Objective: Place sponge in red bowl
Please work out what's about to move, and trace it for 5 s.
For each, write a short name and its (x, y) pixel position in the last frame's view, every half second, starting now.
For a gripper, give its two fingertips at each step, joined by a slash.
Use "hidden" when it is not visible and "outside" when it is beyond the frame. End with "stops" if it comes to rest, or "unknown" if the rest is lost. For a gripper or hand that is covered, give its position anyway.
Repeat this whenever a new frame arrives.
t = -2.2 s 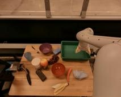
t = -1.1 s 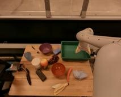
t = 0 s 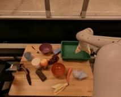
robot's right gripper: (78, 52)/(90, 53) (72, 51)/(85, 50) (61, 50)/(72, 46) (58, 50)/(69, 45) (58, 50)/(68, 45) (51, 50)/(60, 43) (50, 51)/(58, 44) (50, 52)/(59, 46) (51, 54)/(59, 48) (52, 54)/(60, 49) (53, 54)/(58, 50)

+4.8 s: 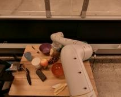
blue sponge: (57, 51) (57, 51) (57, 51) (57, 50) (55, 46) (58, 48) (58, 53) (58, 54) (58, 58) (58, 63) (59, 66)
robot's right gripper: (52, 54)/(59, 50) (55, 53)/(57, 51) (56, 52)/(56, 52) (54, 50)/(55, 50) (54, 44)/(54, 44) (58, 46)/(58, 46) (58, 51)/(58, 51) (57, 52)/(58, 51) (57, 54)/(58, 54) (56, 61)/(58, 61) (55, 65)/(63, 63)

